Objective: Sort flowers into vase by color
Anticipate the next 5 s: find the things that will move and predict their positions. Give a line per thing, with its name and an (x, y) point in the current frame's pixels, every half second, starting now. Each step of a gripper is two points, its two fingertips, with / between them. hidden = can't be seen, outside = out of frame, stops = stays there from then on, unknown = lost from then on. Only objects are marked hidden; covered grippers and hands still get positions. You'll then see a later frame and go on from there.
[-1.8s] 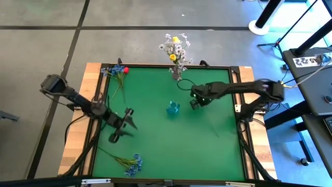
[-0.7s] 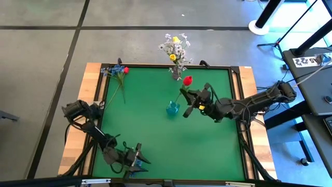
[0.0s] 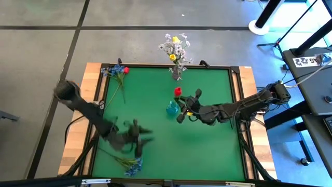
red tulip: (176, 98) (170, 105) (167, 102) stops
red tulip: (124, 82) (124, 82) (124, 82) (126, 84) (145, 108) (161, 131) stops
blue flower sprig: (114, 79) (114, 79) (114, 79) (120, 81) (138, 107) (147, 134) (150, 137) (156, 138) (165, 134) (175, 110) (179, 92)
robot's left gripper: (154, 134)/(154, 140) (121, 94)/(126, 96) (119, 80)/(124, 81) (122, 83)/(124, 84) (138, 115)/(138, 115) (143, 140)/(143, 140) (148, 142)/(148, 143) (155, 143)/(155, 143) (158, 140)/(157, 144) (147, 146)/(145, 152) (152, 144)/(151, 151)
robot's right gripper: (174, 98)/(176, 96) (180, 108)/(184, 100) (181, 112)/(185, 103) (181, 113)/(185, 104) (184, 123)/(186, 114) (181, 133)/(182, 123) (161, 145)/(162, 135) (155, 150)/(154, 138) (154, 141)/(154, 140) (176, 107)/(176, 106) (173, 92)/(173, 92)

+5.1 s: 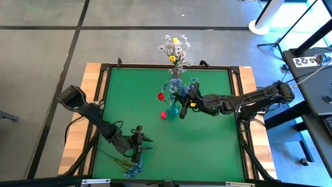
red tulip: (160, 132) (160, 132) (160, 132) (156, 133) (155, 141) (162, 145) (170, 135) (178, 118) (187, 101) (188, 95) (185, 99)
blue flower sprig: (178, 91) (173, 100) (171, 104) (167, 107) (166, 108) (166, 108) stops
robot's left gripper: (153, 143)/(153, 149) (160, 124)/(163, 130) (163, 121)/(166, 124) (158, 133)/(158, 133) (152, 137)/(152, 137) (160, 145)/(160, 146) (160, 145)/(160, 147) (142, 149)/(140, 155) (128, 159)/(126, 164) (114, 158)/(114, 163) (111, 156)/(111, 161)
robot's right gripper: (173, 93)/(173, 93) (171, 103)/(175, 95) (173, 112)/(178, 101) (181, 129)/(184, 115) (175, 136)/(176, 123) (161, 153)/(160, 138) (160, 146)/(160, 145) (180, 118)/(181, 117) (190, 98)/(190, 98) (190, 92)/(190, 92) (188, 95)/(188, 95)

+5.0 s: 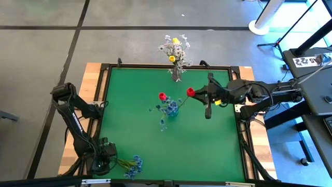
red tulip: (185, 99) (182, 101) (178, 103) (176, 104) (180, 106) (185, 106) stops
blue flower sprig: (127, 164) (127, 164) (127, 164) (136, 149) (149, 148) (138, 163) (163, 148) (171, 143) (194, 118) (209, 80) (188, 85)
robot's left gripper: (111, 156)/(111, 161) (113, 154)/(113, 159) (115, 154)/(115, 158) (122, 151)/(122, 154) (135, 151)/(135, 151) (137, 163)/(137, 164) (159, 149)/(159, 149) (165, 143)/(164, 143) (148, 147)/(146, 153) (145, 148)/(143, 154) (146, 146)/(144, 151)
robot's right gripper: (188, 95)/(188, 95) (184, 96)/(184, 96) (179, 101)/(179, 100) (179, 101)/(179, 100) (184, 105)/(186, 98) (194, 122)/(197, 109) (175, 154)/(176, 140) (160, 145)/(160, 137) (181, 117)/(181, 117) (195, 82)/(196, 82) (179, 91)/(179, 90)

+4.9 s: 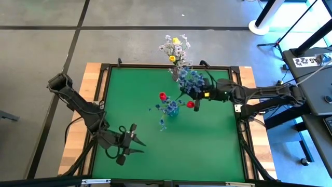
blue flower sprig: (189, 84) (184, 88) (179, 92) (175, 95) (175, 94) (175, 93) stops
robot's left gripper: (145, 147)/(144, 152) (146, 145)/(144, 150) (140, 135)/(138, 141) (141, 131)/(139, 136) (142, 129)/(141, 135) (144, 106)/(144, 111) (130, 108)/(129, 113) stops
robot's right gripper: (180, 90)/(180, 89) (176, 95)/(176, 94) (177, 97)/(178, 92) (186, 99)/(189, 89) (201, 98)/(202, 92) (204, 107)/(204, 106) (210, 110)/(210, 110) (207, 106)/(207, 105) stops

